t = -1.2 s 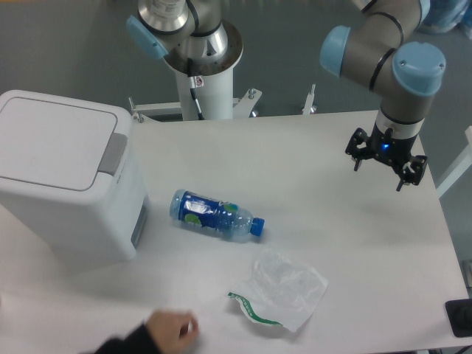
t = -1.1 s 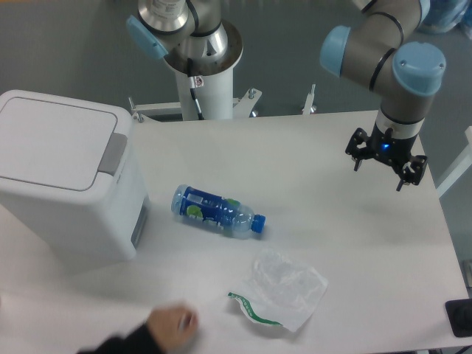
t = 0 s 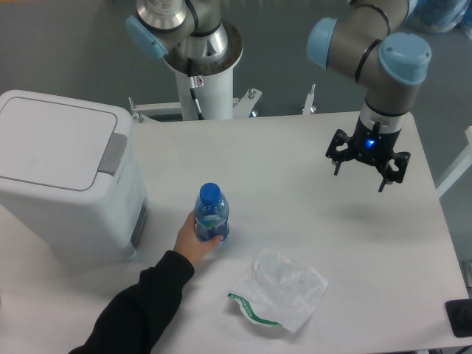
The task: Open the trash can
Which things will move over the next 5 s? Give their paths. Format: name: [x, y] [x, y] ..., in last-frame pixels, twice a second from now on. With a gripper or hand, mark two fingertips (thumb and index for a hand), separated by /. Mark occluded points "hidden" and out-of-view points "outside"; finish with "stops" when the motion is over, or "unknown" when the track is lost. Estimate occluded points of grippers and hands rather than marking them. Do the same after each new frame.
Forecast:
white trash can lid: [55, 143] [55, 143] [55, 143] [55, 143] [55, 143] [55, 143] [55, 143] [55, 143] [37, 119] [7, 103] [9, 115]
human hand: [221, 237]/[196, 212] [200, 288]/[188, 265] outside outside outside outside outside outside outside outside outside
gripper: [378, 189]/[337, 174] [381, 188]/[340, 173] [336, 172]/[292, 155] [259, 185]/[211, 166] [200, 180]/[150, 157] [170, 173]/[120, 149] [161, 179]/[114, 155] [162, 181]/[115, 157] [163, 182]/[116, 159] [163, 181]/[115, 158] [201, 187]/[149, 165]

